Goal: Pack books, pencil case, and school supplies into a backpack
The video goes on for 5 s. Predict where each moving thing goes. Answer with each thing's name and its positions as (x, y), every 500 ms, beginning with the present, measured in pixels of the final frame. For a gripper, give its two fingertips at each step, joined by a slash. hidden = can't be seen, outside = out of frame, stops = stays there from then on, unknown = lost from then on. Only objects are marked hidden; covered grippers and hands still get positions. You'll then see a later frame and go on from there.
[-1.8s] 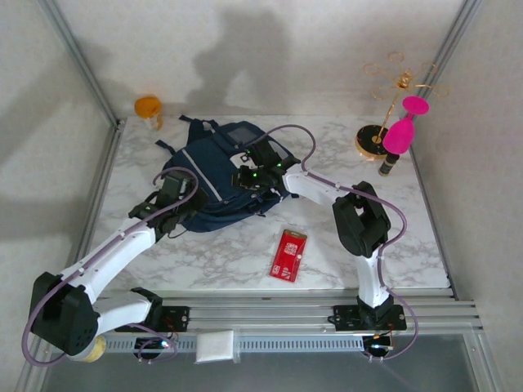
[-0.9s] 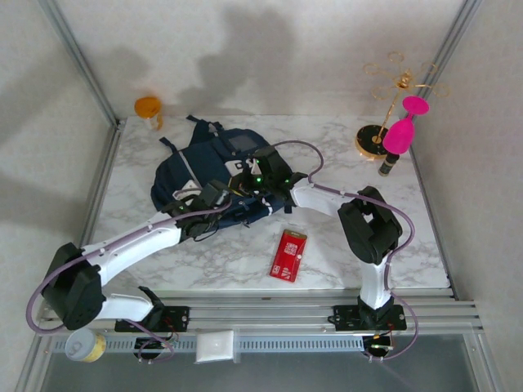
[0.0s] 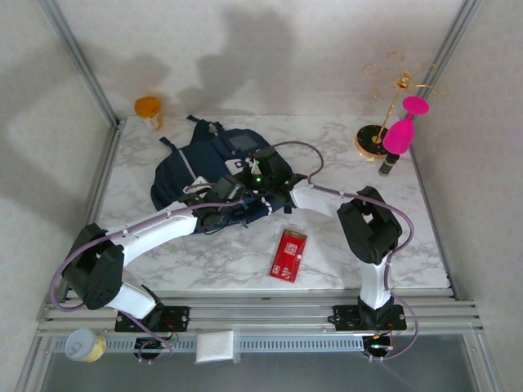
navy blue backpack: (219, 177) (223, 176) (235, 172) (237, 171) (232, 173) (231, 173) (231, 173) (232, 172) (241, 173) (242, 173) (245, 171)
left gripper: (247, 195)/(248, 200) (230, 196)/(230, 201) (244, 195)/(243, 200) (252, 190)/(252, 197) (257, 183)/(259, 193) (258, 182)/(260, 190) (254, 185)/(255, 190) (246, 189)/(247, 194) (241, 196)/(241, 201) (243, 201)/(242, 206) (245, 200)/(244, 206)
right gripper: (232, 184)/(238, 193) (237, 178)/(241, 185) (248, 172)/(252, 178) (251, 170)/(255, 176) (248, 170)/(252, 177) (247, 171)/(250, 178) (244, 172)/(248, 178) (245, 172)/(249, 178) (254, 172)/(261, 180) (250, 176)/(265, 194) (250, 177)/(261, 194)

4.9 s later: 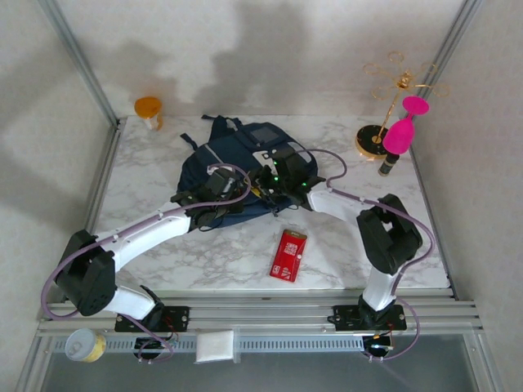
navy blue backpack: (244, 171) (251, 170) (259, 168) (263, 167) (261, 167) (261, 167) (261, 167) (249, 169) stops
left gripper: (244, 201)/(243, 206) (249, 199)/(247, 205) (254, 196)/(252, 204) (272, 190)/(269, 203) (294, 182)/(294, 193) (296, 180)/(296, 187) (295, 180)/(296, 186) (282, 184)/(283, 189) (264, 185)/(265, 190) (255, 190)/(255, 195) (253, 193)/(253, 197)
right gripper: (248, 177)/(258, 196) (262, 174)/(270, 188) (277, 171)/(282, 180) (283, 172)/(287, 178) (285, 173)/(289, 180) (285, 174)/(289, 180) (285, 174)/(289, 180) (274, 168)/(278, 175) (277, 163)/(282, 169) (274, 172)/(286, 186) (266, 175)/(282, 192)

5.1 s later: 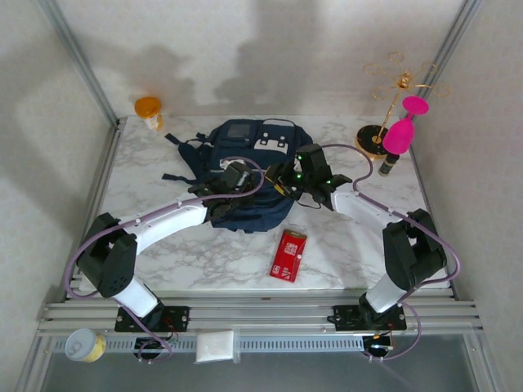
left gripper: (253, 193)/(253, 198) (246, 193)/(245, 198) (238, 193)/(238, 198) (233, 191)/(232, 196) (232, 185)/(231, 191) (231, 180)/(230, 186) (228, 177)/(228, 183) (229, 174)/(229, 183) (239, 191)/(237, 206) (275, 237)/(270, 252) (285, 247)/(278, 261)
right gripper: (265, 175)/(280, 193) (272, 172)/(283, 185) (279, 169)/(285, 178) (278, 168)/(282, 174) (265, 170)/(271, 178) (252, 171)/(260, 181) (256, 166)/(261, 172) (256, 164)/(262, 171) (280, 180)/(293, 192) (301, 231)/(318, 246) (297, 242)/(308, 254)

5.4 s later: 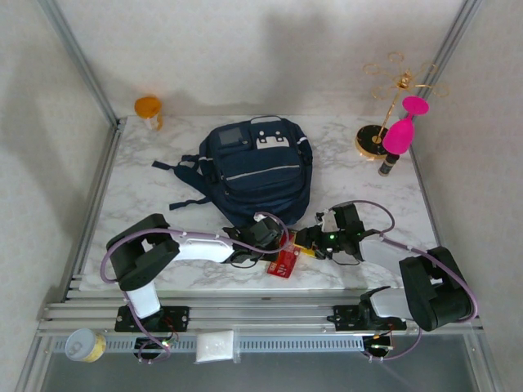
red stationery pack: (286, 253) (289, 250) (313, 229) (321, 219) hidden hidden hidden hidden (279, 163) hidden hidden
left gripper: (286, 245)/(277, 260) (286, 244)/(278, 260) (280, 201)/(275, 217) (274, 173)/(270, 185) (274, 166)/(270, 175) (279, 166)/(275, 173) (283, 166)/(281, 171) (282, 165)/(279, 170) (280, 165)/(277, 172) (243, 155)/(248, 168) (251, 161)/(256, 172)
right gripper: (293, 241)/(299, 249) (299, 243)/(301, 247) (324, 223)/(326, 228) (333, 215)/(335, 220) (322, 204)/(324, 209) (306, 187)/(308, 192) (289, 170)/(292, 176) (285, 163)/(290, 171) (293, 165)/(304, 177) (277, 193)/(289, 206) (290, 172)/(299, 184)

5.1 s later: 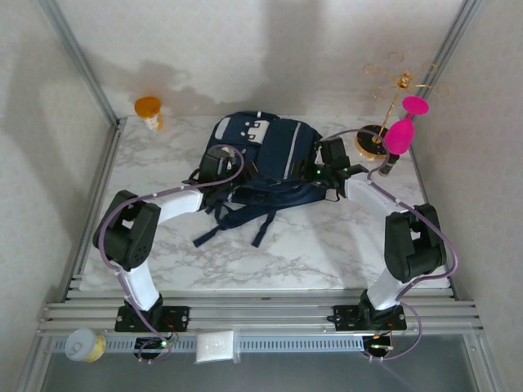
left gripper: (253, 163)/(257, 172) (255, 164)/(260, 173) (253, 167)/(258, 176) (253, 168)/(258, 176) (250, 174)/(255, 181) (247, 180)/(252, 186) (246, 183)/(250, 188) stops
right gripper: (293, 167)/(301, 180) (261, 185)/(273, 196) (269, 191)/(279, 200) (266, 189)/(275, 198) (266, 191)/(274, 199) (266, 193)/(274, 199) (268, 191)/(272, 196) (265, 190)/(269, 195) (262, 190)/(267, 195) (269, 193)/(276, 198) (272, 194)/(277, 198)

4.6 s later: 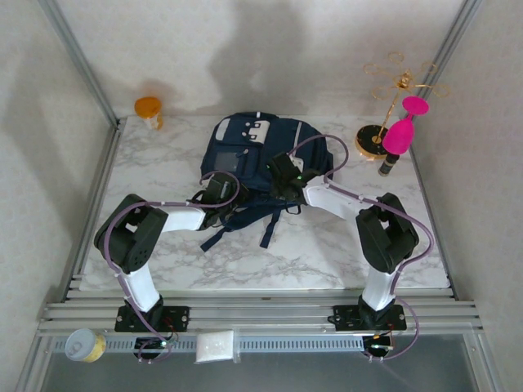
navy blue backpack: (266, 162) (266, 162) (260, 168) (257, 170) (256, 170) (256, 171) (256, 171) (256, 172) (254, 174) (247, 179) (243, 182)
left gripper: (246, 185)/(249, 190) (246, 185)/(249, 190) (226, 176)/(230, 181) (224, 176)/(228, 180) (227, 178)/(231, 183) (233, 180)/(236, 186) (243, 183)/(244, 190) (252, 187)/(251, 195) (249, 186)/(246, 196) (226, 180)/(222, 191) (212, 176)/(208, 188)
right gripper: (271, 194)/(278, 198) (272, 194)/(277, 198) (246, 199)/(251, 202) (249, 204)/(254, 207) (259, 209)/(265, 213) (265, 213)/(271, 216) (264, 214)/(270, 217) (264, 215)/(269, 218) (261, 216)/(267, 220) (255, 218)/(261, 223) (251, 220)/(258, 225)

